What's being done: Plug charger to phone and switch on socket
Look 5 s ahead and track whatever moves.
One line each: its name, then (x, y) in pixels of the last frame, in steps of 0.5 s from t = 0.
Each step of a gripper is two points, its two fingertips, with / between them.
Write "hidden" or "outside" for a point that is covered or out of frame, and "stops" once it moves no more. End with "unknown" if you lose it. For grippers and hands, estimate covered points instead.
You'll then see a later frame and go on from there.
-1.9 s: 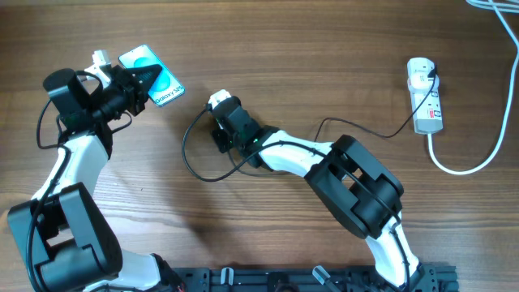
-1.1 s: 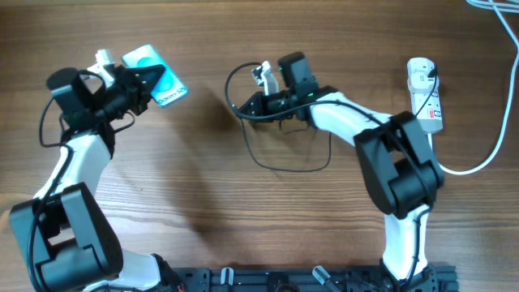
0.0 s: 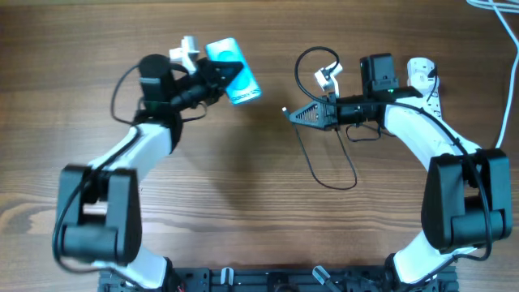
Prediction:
blue-screen Galaxy phone: (234, 71) (248, 67) (249, 60) (247, 61) (246, 62) (245, 61) (248, 61) (264, 68) (264, 66) (267, 68) (268, 69)
black charger cable: (345, 152) (345, 152) (343, 146) (341, 144) (340, 143) (340, 143) (343, 149) (345, 156) stops
robot's left gripper: (243, 66)/(243, 66) (256, 60)/(256, 59) (257, 54)/(257, 54) (254, 56)/(254, 56) (254, 56)/(254, 56) (253, 55)/(253, 55) (256, 54)/(256, 54) (272, 62)/(272, 62) (273, 60)/(273, 60) (276, 62)/(276, 62) (277, 64)/(277, 64)
robot's right gripper: (291, 119)/(291, 119) (286, 120)/(286, 120) (276, 116)/(276, 116) (270, 115)/(270, 115) (268, 106)/(268, 107) (268, 104)/(268, 104) (290, 106)/(290, 106) (292, 120)/(292, 120) stops

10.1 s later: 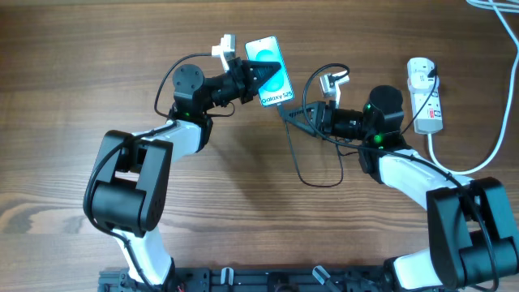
blue-screen Galaxy phone: (269, 71) (269, 71) (262, 75) (260, 98) (256, 105) (253, 114) (252, 121) stops
robot's left gripper: (279, 67)/(279, 67) (279, 67)/(279, 67) (271, 72)/(271, 72) (268, 97)/(268, 97) (263, 104)/(263, 104) (259, 116)/(259, 116) (251, 119)/(264, 106) (235, 126)/(255, 104) (203, 131)/(224, 106) (192, 114)/(220, 94) (206, 115)/(235, 99)
robot's right gripper: (284, 114)/(284, 114) (284, 114)/(284, 114) (294, 110)/(294, 111) (307, 112)/(308, 110) (305, 113)/(312, 115) (305, 116)/(318, 121) (306, 121)/(322, 127) (318, 128)/(344, 135) (373, 99)/(401, 110) (430, 114)/(430, 114) (445, 92)/(445, 92)

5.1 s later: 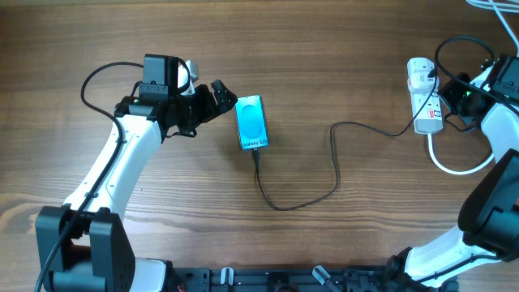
black charger cable: (333, 154) (333, 154) (333, 154) (333, 154) (333, 154) (333, 154) (333, 154) (339, 160) (345, 166) (349, 169) (352, 169)
robot's left gripper: (206, 115)/(235, 99) (206, 115)/(236, 99) (206, 115)/(235, 99) (206, 114)/(235, 98) (206, 113)/(235, 97) (206, 113)/(235, 97) (206, 113)/(235, 97) (206, 113)/(235, 97) (205, 117)/(235, 101) (200, 118)/(232, 106) (189, 121)/(227, 119)
robot's right gripper: (446, 91)/(446, 92) (443, 96)/(443, 96) (439, 95)/(439, 95) (442, 90)/(442, 90) (437, 89)/(437, 89) (435, 90)/(435, 90) (434, 91)/(434, 91) (432, 93)/(432, 94) (418, 104)/(418, 104) (474, 86)/(474, 87) (437, 103)/(439, 104)

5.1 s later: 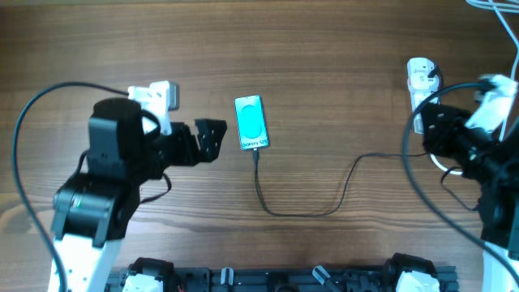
robot's left gripper: (185, 126)/(224, 126) (178, 137)/(219, 138) (178, 136)/(219, 137) (178, 137)/(219, 137) (164, 150)/(208, 160) (163, 152)/(207, 162) (158, 155)/(202, 166) (112, 199)/(162, 199) (114, 153)/(160, 150) (127, 149)/(168, 147) (134, 159)/(169, 151)
robot's right gripper: (417, 106)/(422, 107) (374, 116)/(414, 117) (373, 112)/(411, 118) (362, 116)/(396, 129) (380, 151)/(426, 143) (374, 164)/(419, 157) stops

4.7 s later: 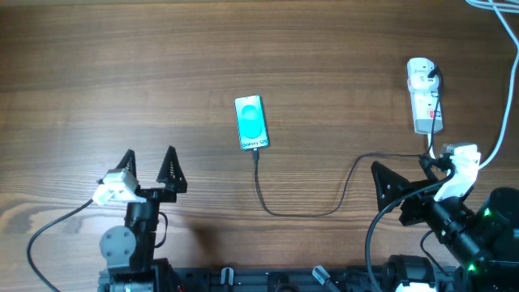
robot's right gripper: (374, 164)/(419, 157) (374, 164)/(419, 158) (374, 164)/(419, 157) (374, 165)/(419, 160) (371, 151)/(411, 146) (374, 148)/(408, 150) (381, 146)/(414, 150) stops

